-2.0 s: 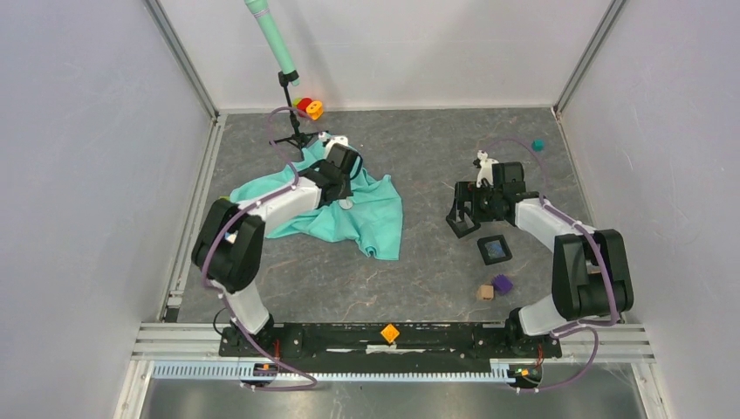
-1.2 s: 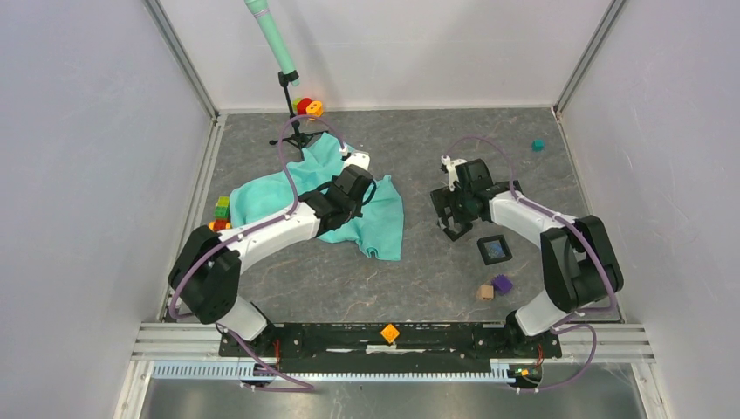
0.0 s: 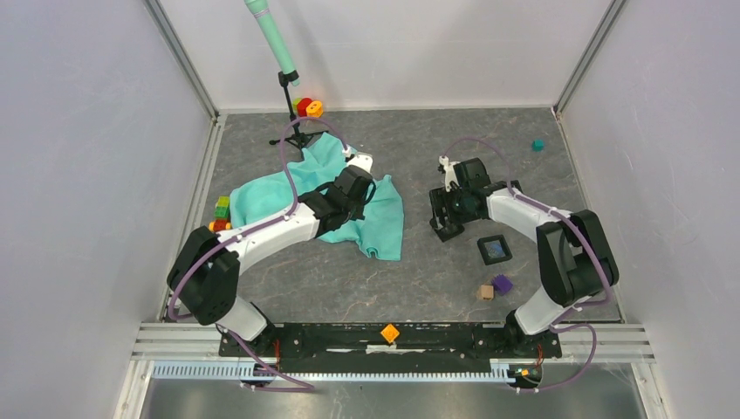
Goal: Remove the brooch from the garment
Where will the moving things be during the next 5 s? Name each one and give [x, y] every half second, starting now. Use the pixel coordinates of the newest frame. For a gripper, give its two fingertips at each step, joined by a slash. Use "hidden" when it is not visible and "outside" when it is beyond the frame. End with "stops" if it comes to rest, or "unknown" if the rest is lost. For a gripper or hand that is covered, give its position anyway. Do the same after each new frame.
black hinged display box: [447, 226] [434, 243] [427, 251] [424, 252] [422, 245] [417, 241] stops
robot's left gripper: [355, 205]/[355, 205] [380, 235]/[380, 235] [392, 246]/[392, 246] [389, 244]/[389, 244] [373, 219]/[395, 235] [388, 222]/[408, 235] [387, 224]/[404, 233] [380, 222]/[396, 228] [390, 224]/[403, 228] [381, 230]/[388, 230] [387, 230]/[396, 230]
robot's right gripper: [435, 225]/[456, 219] [423, 240]/[443, 239] [418, 250]/[435, 251] [416, 251]/[433, 251] [411, 240]/[426, 240] [409, 236]/[421, 235] stops

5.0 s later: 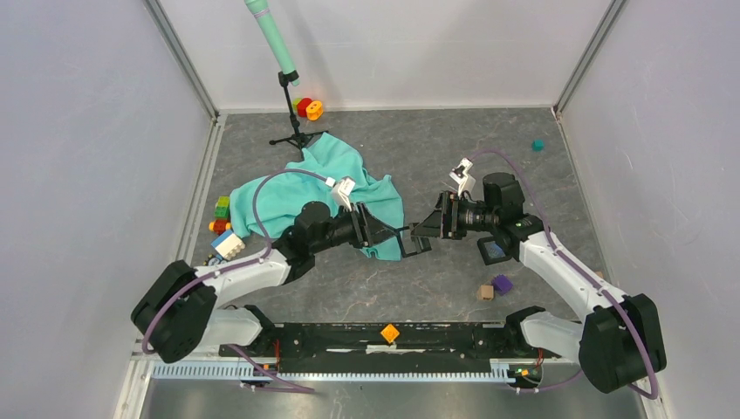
small round brooch: hidden hidden hidden hidden hidden hidden hidden [347, 205] [350, 206] [356, 210] [363, 220]
robot's left gripper: [389, 230]/[397, 230] [400, 231]/[400, 231] [391, 235]/[392, 235] [391, 232]/[392, 232] [390, 231]/[391, 230] [356, 206]/[372, 207] [339, 208]/[355, 213] [340, 200]/[357, 208] [340, 201]/[356, 207] [351, 205]/[358, 206] [369, 219]/[374, 219]
robot's right gripper: [413, 232]/[424, 233] [415, 232]/[428, 232] [429, 231]/[448, 227] [426, 241]/[437, 235] [431, 242]/[431, 242] [446, 242]/[446, 242] stops

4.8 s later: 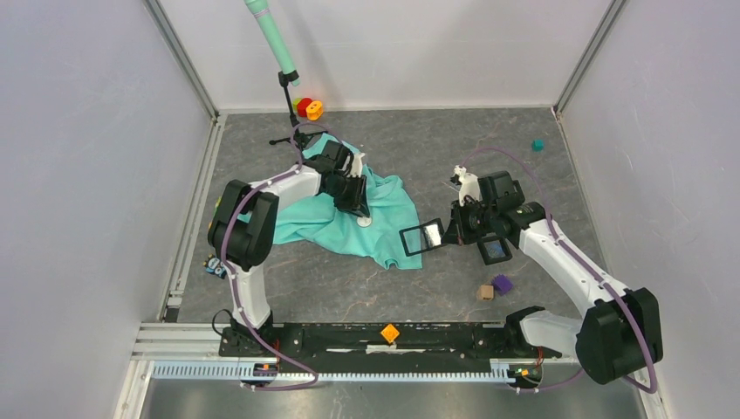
small round brooch: [363, 220] [363, 220] hidden hidden hidden [345, 210] [363, 216] [399, 247] hidden hidden hidden
black hinged display box: [422, 237] [428, 236] [430, 236] [429, 236] [428, 237] [427, 237] [433, 236] [451, 233] [453, 235] stops
robot's left gripper: [364, 215]/[369, 216] [355, 217]/[375, 219] [354, 217]/[378, 226] [355, 214]/[367, 216] [355, 215]/[364, 216] [347, 215]/[348, 215] [361, 218]/[362, 218] [388, 244]/[394, 243] [384, 235]/[408, 247] [392, 244]/[415, 264] [398, 245]/[417, 261]
robot's right gripper: [444, 239]/[444, 239] [449, 238]/[449, 238] [450, 239]/[450, 239] [449, 239]/[449, 239] [448, 239]/[448, 239] [448, 239]/[448, 239] [450, 239]/[450, 239] [471, 236]/[471, 236] [472, 238]/[472, 238] stops

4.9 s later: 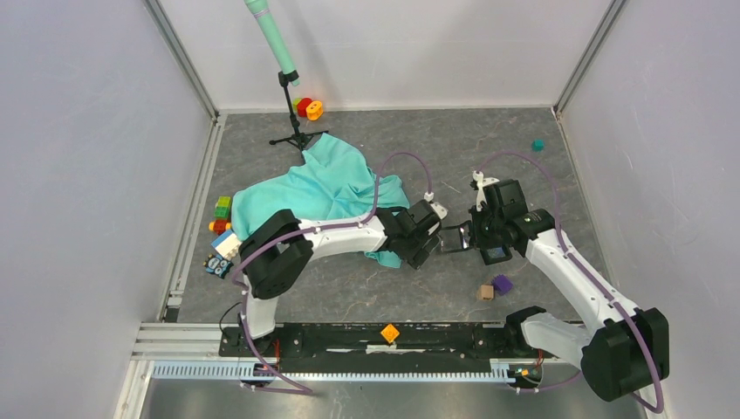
black hinged display box: [454, 238] [454, 239] [453, 243] [439, 247] [433, 249] [432, 250] stops
robot's left gripper: [398, 244]/[418, 260] [399, 249]/[412, 260] [398, 250]/[409, 259] [409, 243]/[419, 252] [422, 243]/[430, 254] [422, 243]/[430, 255] [416, 244]/[427, 261] [414, 241]/[430, 263] [402, 250]/[414, 261] [407, 266]/[409, 267] [409, 273]/[409, 274]
robot's right gripper: [473, 242]/[473, 242] [474, 242]/[474, 242] [472, 247]/[472, 247] [454, 250]/[454, 250] [449, 251]/[449, 251] [447, 252]/[447, 252] [447, 251]/[447, 251] [443, 250]/[450, 249] [441, 245]/[447, 244] [438, 238]/[443, 237] [439, 238]/[442, 237]

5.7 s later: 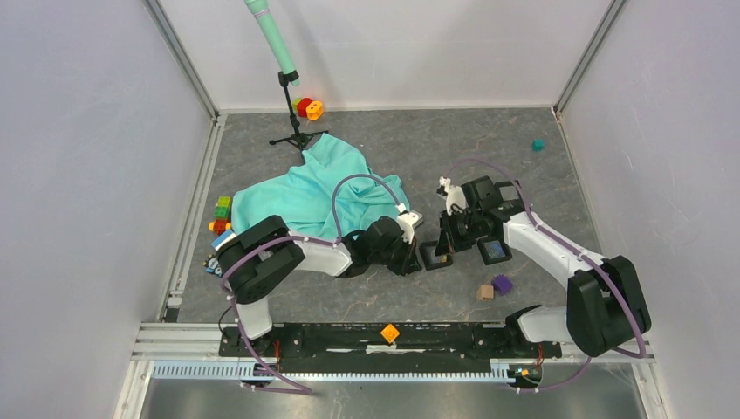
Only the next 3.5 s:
small round brooch: [441, 257] hidden hidden hidden [464, 235] stops
black hinged display box: [436, 255] [436, 255] [433, 256] [459, 234] stops
robot's left gripper: [420, 267]/[420, 267] [403, 266]/[404, 266] [345, 238]/[356, 241] [322, 242]/[336, 243] [282, 211]/[315, 208] [249, 221]/[279, 213] [258, 207]/[287, 202] [261, 200]/[290, 197]
robot's right gripper: [436, 253]/[436, 253] [432, 258]/[432, 258] [414, 267]/[418, 266] [442, 243]/[446, 242] [471, 195]/[506, 197] [507, 206]/[543, 212] [505, 195]/[541, 200] [504, 201]/[539, 205]

